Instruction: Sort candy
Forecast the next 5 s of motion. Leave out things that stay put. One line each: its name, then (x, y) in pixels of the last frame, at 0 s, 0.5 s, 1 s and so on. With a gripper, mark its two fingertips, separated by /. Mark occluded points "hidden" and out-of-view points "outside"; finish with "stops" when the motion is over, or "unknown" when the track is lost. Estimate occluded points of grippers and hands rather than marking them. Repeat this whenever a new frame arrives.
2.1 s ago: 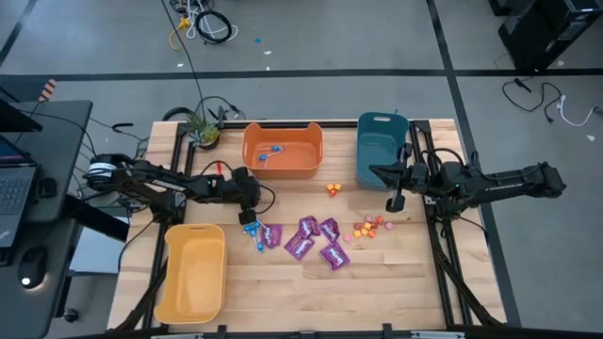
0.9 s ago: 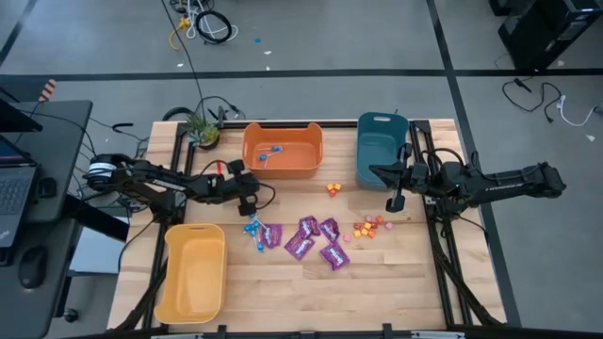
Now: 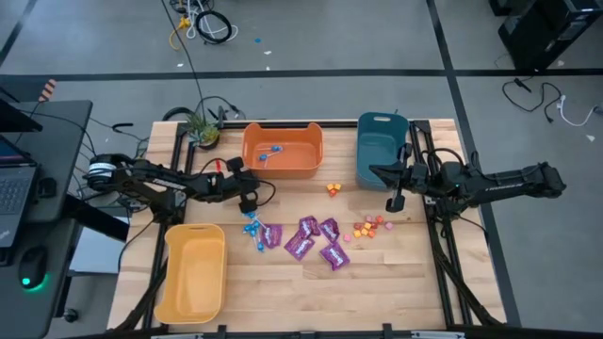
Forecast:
blue lollipop: (255, 228) (255, 228) (255, 228) (256, 227) (256, 227) (257, 226) (256, 222) (257, 216) stops
robot's left gripper: (257, 181)/(257, 181) (256, 180)/(256, 180) (256, 184)/(256, 184) (267, 190)/(267, 190) (263, 182)/(264, 183) (262, 187)/(262, 188) (259, 183)/(260, 184) (253, 177)/(255, 181) (254, 177)/(257, 183) stops

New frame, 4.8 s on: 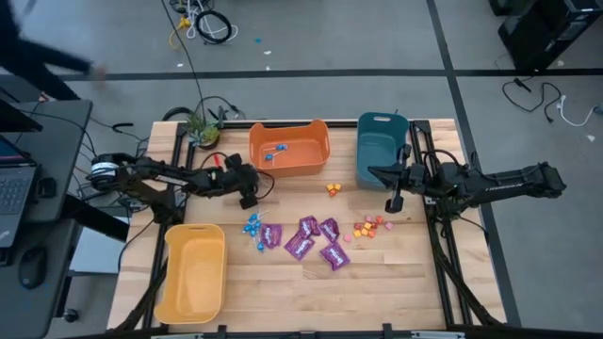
robot's left gripper: (255, 175)/(257, 182) (256, 180)/(258, 187) (258, 184)/(260, 192) (259, 190)/(261, 197) (260, 194)/(263, 200) (261, 188)/(265, 192) (259, 187)/(264, 191) (253, 192)/(259, 196) (258, 192)/(263, 195) (262, 190)/(268, 193) (257, 192)/(262, 194)

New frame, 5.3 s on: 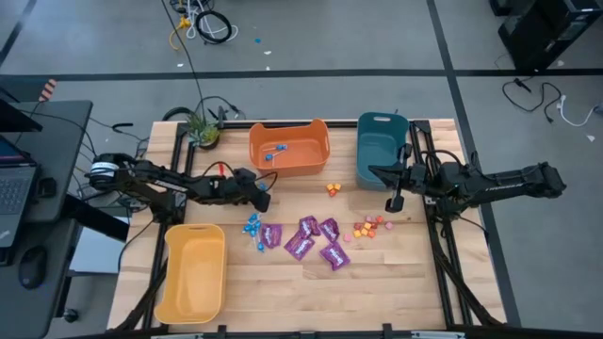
blue lollipop: (261, 186) (263, 186) (263, 192) (266, 198) (271, 187) (274, 172) (270, 153) (266, 135) (270, 134) (274, 133) (275, 133)
robot's left gripper: (262, 192)/(268, 195) (260, 192)/(266, 195) (259, 195)/(260, 195) (265, 205)/(265, 205) (272, 196)/(272, 196) (272, 172)/(272, 172) (268, 150)/(268, 150) (263, 140)/(263, 140) (268, 139)/(268, 139) (274, 136)/(274, 136) (273, 139)/(273, 139)

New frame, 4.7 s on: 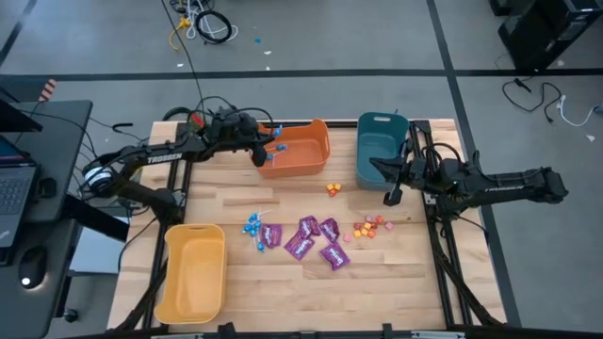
blue lollipop: (276, 133) (275, 134) (273, 137) (273, 138) (277, 153) stops
robot's left gripper: (274, 138)/(274, 138) (272, 141)/(272, 141) (270, 143)/(270, 143) (268, 140)/(269, 142) (268, 140)/(269, 142) (278, 148)/(279, 151) (271, 196)/(270, 200) (260, 207)/(260, 210) (262, 210)/(262, 213) stops

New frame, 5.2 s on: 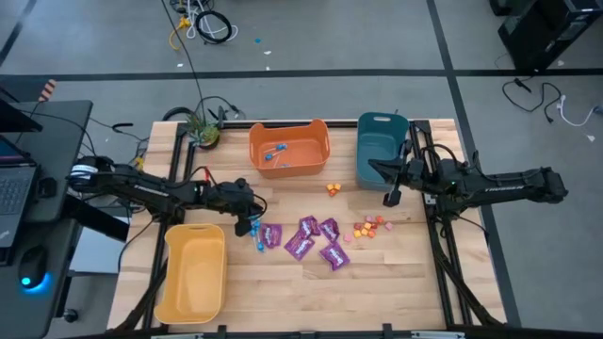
blue lollipop: (258, 216) (258, 216) (258, 216) (258, 216) (258, 216) (258, 216) (258, 216) (259, 216) (260, 215) (265, 212) (273, 207)
robot's left gripper: (264, 210)/(264, 213) (264, 212)/(265, 215) (264, 211)/(265, 214) (264, 211)/(265, 214) (264, 213)/(265, 216) (264, 211)/(265, 215) (264, 210)/(265, 215) (265, 211)/(266, 216) (266, 212)/(266, 212) (271, 212)/(271, 212) (278, 208)/(278, 208)

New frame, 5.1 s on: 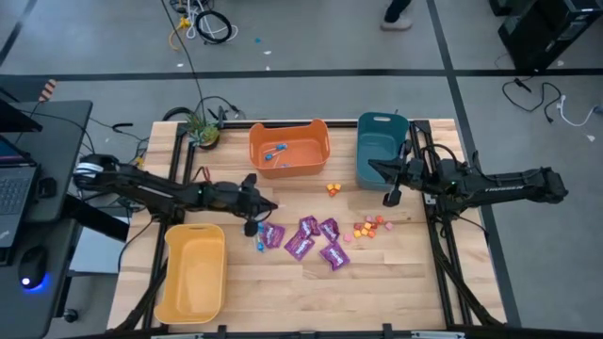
blue lollipop: (274, 206) (272, 200) (270, 194) (267, 171) (273, 150) (280, 134) (280, 137) (276, 138) (273, 140) stops
robot's left gripper: (278, 207)/(278, 207) (275, 200)/(275, 200) (272, 193)/(272, 193) (270, 171)/(270, 171) (274, 145)/(274, 145) (283, 131)/(283, 131) (283, 136)/(283, 136) (275, 143)/(275, 143) (272, 141)/(272, 141) stops

